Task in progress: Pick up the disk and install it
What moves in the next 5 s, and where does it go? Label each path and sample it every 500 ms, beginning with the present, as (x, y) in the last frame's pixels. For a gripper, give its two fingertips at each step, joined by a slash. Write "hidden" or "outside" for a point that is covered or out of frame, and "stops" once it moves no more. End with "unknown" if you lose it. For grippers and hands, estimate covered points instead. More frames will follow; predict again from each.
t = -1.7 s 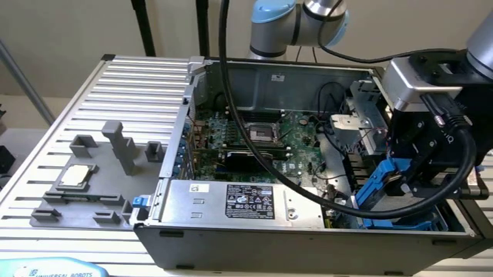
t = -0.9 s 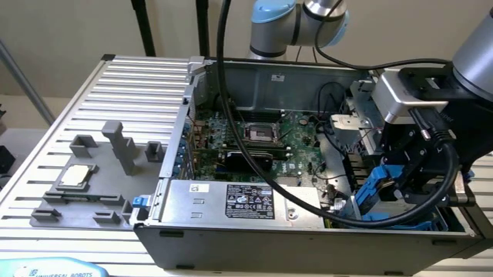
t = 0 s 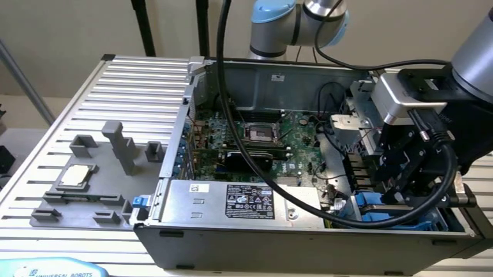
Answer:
gripper: (379, 180)/(388, 200) (382, 179)/(391, 199) (384, 179)/(393, 198) (384, 179)/(393, 198) (384, 179)/(393, 198) (391, 176)/(400, 196) (404, 169)/(415, 188) (419, 168)/(431, 187) (421, 168)/(433, 187) (419, 169)/(430, 187) (420, 179)/(423, 184)

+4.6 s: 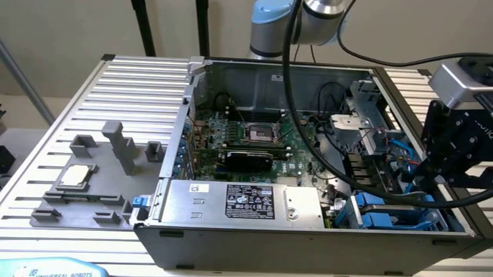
gripper: (419, 171)/(428, 187) (419, 179)/(422, 184) (413, 176)/(416, 181) (406, 171)/(411, 181) (400, 171)/(407, 185) (406, 181)/(414, 195) (415, 183)/(423, 198) (423, 184)/(431, 199) stops

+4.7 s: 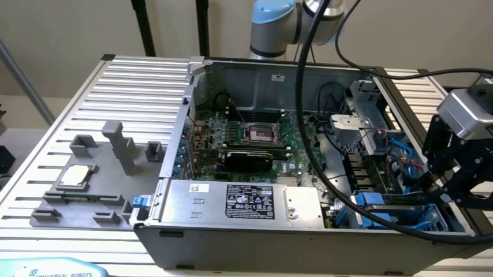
gripper: (421, 186)/(430, 200) (421, 185)/(431, 200) (423, 188)/(429, 197) (424, 190)/(427, 194) (424, 190)/(427, 194) (422, 189)/(425, 193) (416, 187)/(418, 191) (409, 186)/(411, 190) (406, 186)/(408, 190) stops

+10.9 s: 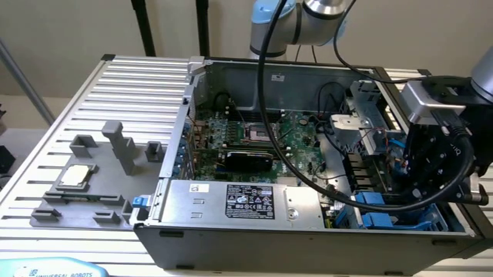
gripper: (403, 193)/(405, 197) (407, 185)/(411, 194) (416, 177)/(420, 185) (418, 173)/(422, 182) (411, 173)/(415, 182) (406, 172)/(410, 180) (404, 174)/(408, 183) (402, 176)/(406, 183) (402, 177)/(404, 181) (395, 178)/(397, 181) (390, 180)/(392, 184)

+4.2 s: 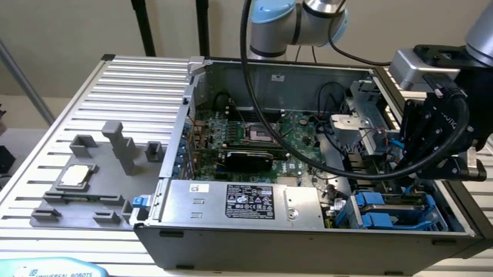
gripper: (400, 177)/(402, 181) (392, 178)/(394, 182) (390, 181)/(391, 185) (393, 182)/(395, 186) (394, 184)/(395, 187) (393, 185)/(395, 189) (393, 187)/(395, 190) stops

